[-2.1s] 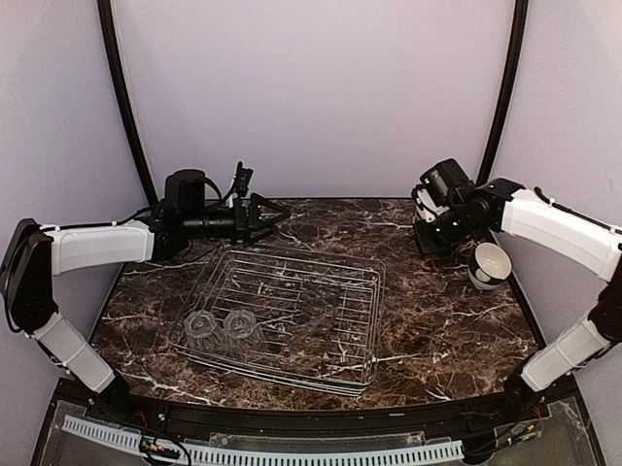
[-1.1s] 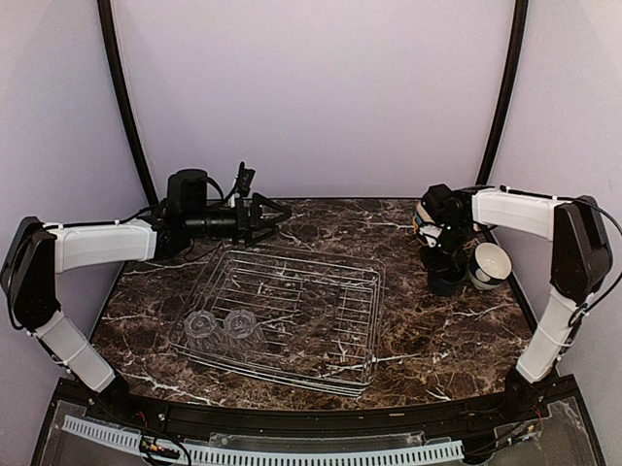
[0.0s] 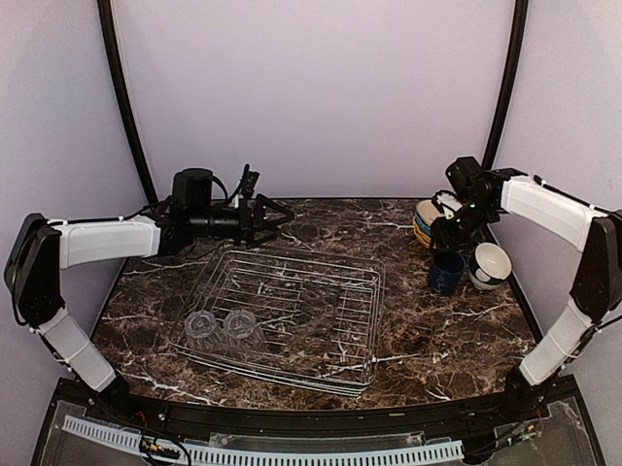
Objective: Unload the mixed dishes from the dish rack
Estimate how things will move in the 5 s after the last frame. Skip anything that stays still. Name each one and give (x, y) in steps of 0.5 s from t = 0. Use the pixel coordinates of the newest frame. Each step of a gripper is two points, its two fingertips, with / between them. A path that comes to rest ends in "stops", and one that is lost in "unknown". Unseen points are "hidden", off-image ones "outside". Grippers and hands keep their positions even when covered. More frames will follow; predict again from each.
clear faceted glass: (244, 331) (244, 331) (244, 331) (244, 331) (244, 331) (246, 327) (263, 291) (293, 233) (305, 220) (305, 225) (300, 218)
robot's left gripper: (280, 232)/(292, 216) (281, 251)/(305, 247) (230, 284)/(263, 294) (223, 310)/(257, 331) (228, 316)/(259, 339) (232, 317)/(256, 335) (241, 287)/(265, 304) (271, 225)/(291, 229) (292, 228)/(302, 224) (290, 223)/(297, 219) (286, 218)/(292, 214)
robot's right gripper: (431, 251)/(450, 249) (430, 236)/(462, 234) (431, 224)/(465, 224) (426, 226)/(458, 226) (423, 229)/(454, 229) (422, 231)/(452, 231) (418, 231)/(447, 233) (398, 231)/(423, 234) (333, 232)/(352, 234) (308, 218)/(314, 220) (300, 219)/(300, 220)

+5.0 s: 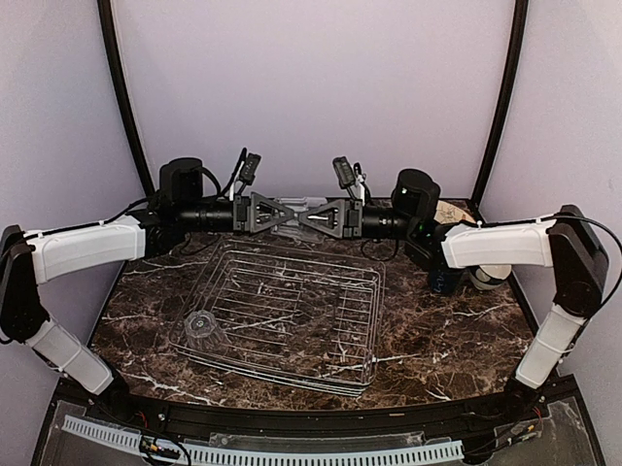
clear faceted glass: (300, 218) (305, 217) (317, 217) (372, 207) (408, 217) (419, 239) (417, 251) (417, 258) stops
robot's left gripper: (286, 218)/(292, 214) (286, 217)/(291, 214) (270, 209)/(284, 208) (267, 208)/(283, 208) (267, 209)/(283, 209) (268, 210)/(284, 210) (269, 211)/(284, 210) (270, 213)/(286, 212) (270, 214)/(286, 213) (270, 245)/(292, 241) (203, 277)/(235, 278)
robot's right gripper: (300, 219)/(300, 220) (300, 218)/(300, 218) (315, 217)/(316, 217) (363, 205)/(366, 205) (401, 217)/(405, 216) (408, 242)/(411, 242) (408, 253)/(411, 252) (406, 257)/(414, 254) (397, 245)/(417, 240) (395, 252)/(418, 246) (390, 252)/(414, 245)

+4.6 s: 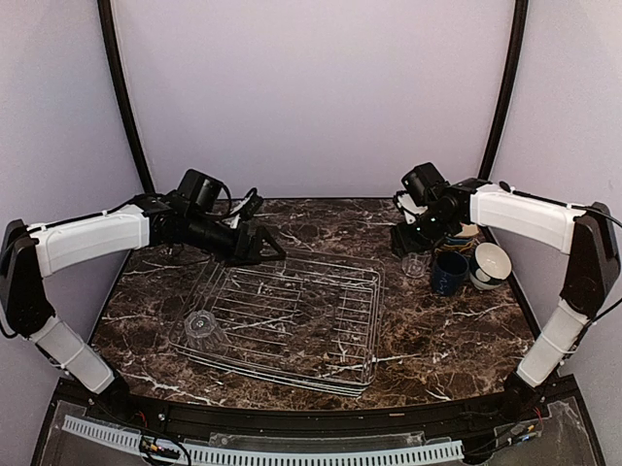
clear faceted glass: (204, 331) (204, 331) (204, 331) (204, 331) (210, 323) (253, 270) (284, 228) (282, 219) (282, 211) (287, 215) (292, 219)
robot's left gripper: (261, 260)/(284, 256) (195, 289)/(228, 291) (187, 314)/(223, 319) (189, 322)/(219, 332) (193, 314)/(220, 324) (234, 256)/(259, 264) (267, 196)/(286, 194) (263, 214)/(278, 212) (264, 206)/(276, 203) (275, 215)/(284, 209) (278, 215)/(286, 208)
robot's right gripper: (393, 250)/(416, 244) (390, 254)/(414, 247) (387, 247)/(416, 240) (388, 249)/(419, 241) (388, 248)/(423, 239) (386, 243)/(420, 236) (375, 234)/(403, 235) (327, 222)/(342, 228) (293, 221)/(297, 229) (293, 216)/(294, 222) (295, 218)/(295, 219)

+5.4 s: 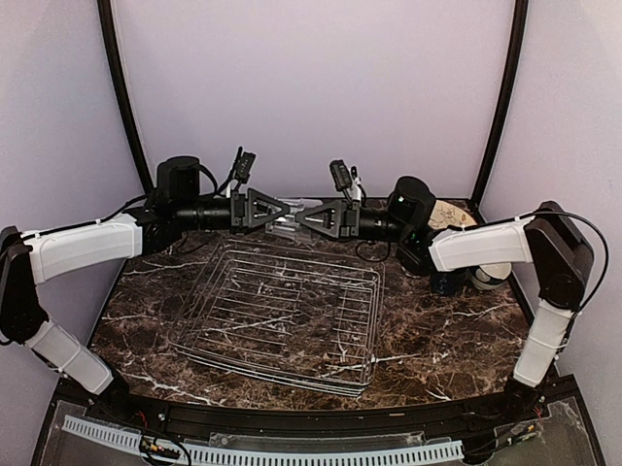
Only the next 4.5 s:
clear faceted glass: (294, 218) (322, 219) (368, 209) (416, 224) (425, 239) (424, 248) stops
robot's left gripper: (280, 215)/(287, 209) (267, 213)/(283, 209) (263, 209)/(280, 206) (264, 211)/(281, 207) (264, 212)/(282, 208) (265, 213)/(283, 209) (262, 214)/(282, 211) (213, 173)/(242, 175) (113, 138)/(148, 134) (90, 149)/(127, 141)
robot's right gripper: (298, 217)/(298, 219) (315, 223)/(315, 224) (355, 200)/(357, 200) (404, 224)/(407, 224) (414, 235)/(417, 234) (413, 244)/(415, 243) (405, 242)/(425, 238) (420, 207)/(456, 201) (476, 158)/(512, 155) (483, 154)/(517, 151)

